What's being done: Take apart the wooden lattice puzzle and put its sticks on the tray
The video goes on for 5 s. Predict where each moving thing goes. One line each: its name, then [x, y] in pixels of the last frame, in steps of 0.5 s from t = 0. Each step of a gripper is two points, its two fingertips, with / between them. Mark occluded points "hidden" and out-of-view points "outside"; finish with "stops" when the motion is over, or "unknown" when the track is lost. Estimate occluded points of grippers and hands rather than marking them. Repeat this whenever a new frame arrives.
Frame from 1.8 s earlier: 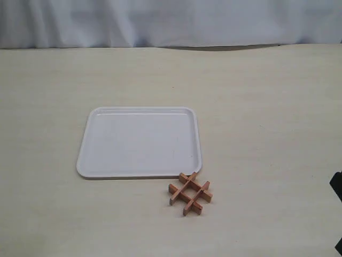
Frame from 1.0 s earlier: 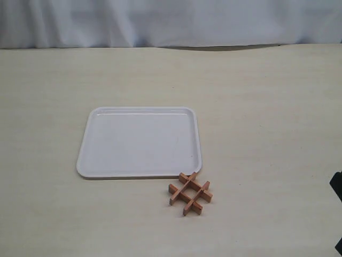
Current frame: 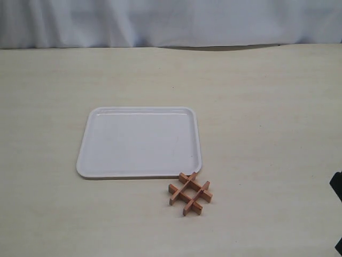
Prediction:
notched wooden stick: [183, 188] [183, 188] [183, 188] [188, 188] [194, 188] [194, 188] [202, 175] [208, 144] [112, 116] [116, 132] [118, 141]
notched wooden stick: [196, 198] [196, 198] [196, 198] [201, 198] [206, 199] stops
notched wooden stick: [185, 199] [185, 199] [185, 199] [191, 199] [196, 199] stops
notched wooden stick: [196, 187] [196, 187] [196, 187] [201, 188] [206, 188] [207, 189] stops
robot's left gripper: outside [44, 101]/[44, 101] [139, 192]/[139, 192] [156, 190]/[171, 204] [154, 199]/[166, 216] [179, 190]/[190, 208] [184, 192]/[185, 195] [194, 153]/[195, 156] [106, 126]/[108, 127] [104, 128]/[106, 129] [93, 129]/[121, 143]

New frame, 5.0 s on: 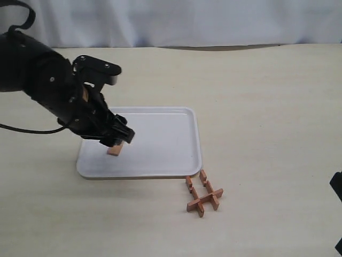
notched wooden stick: [205, 200] [205, 200] [205, 200] [202, 170] [199, 140] [173, 120] [140, 122] [148, 130] hidden [148, 130] hidden
robot's left gripper: [93, 129]/[121, 143] [167, 179]/[187, 214] [179, 189]/[197, 224] [185, 193]/[199, 223] [197, 194]/[199, 197] [139, 124]/[141, 125] [140, 131]/[142, 132] [124, 134]/[152, 146] [158, 163]/[179, 200] [176, 158]/[178, 199] [203, 155]/[190, 192]

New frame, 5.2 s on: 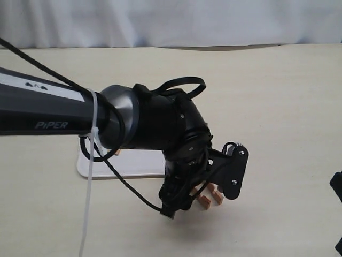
notched wooden stick: [195, 193] [195, 193] [195, 193] [198, 170] [188, 134] [168, 137] [173, 145] stops
robot's left gripper: [198, 164]/[184, 201] [195, 177]/[187, 204] [195, 182]/[187, 209] [190, 196]/[190, 199] [176, 120]/[177, 121] [162, 140]/[165, 141] [154, 133]/[181, 152] [215, 171]/[214, 216] [232, 169]/[220, 208] [222, 179]/[210, 211] [225, 177]/[214, 209]

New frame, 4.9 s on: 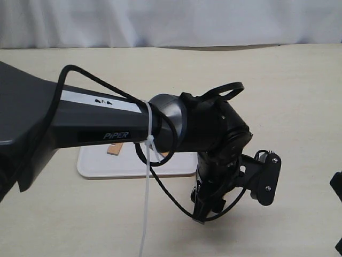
notched wooden stick: hidden hidden [204, 192] [194, 182] [178, 164] [161, 146] [158, 143] stops
robot's left gripper: [225, 178]/[213, 209] [224, 177]/[215, 210] [220, 183]/[213, 211] [214, 179]/[214, 181] [153, 129]/[154, 130] [144, 115]/[166, 136] [92, 88]/[98, 94] outside outside outside outside

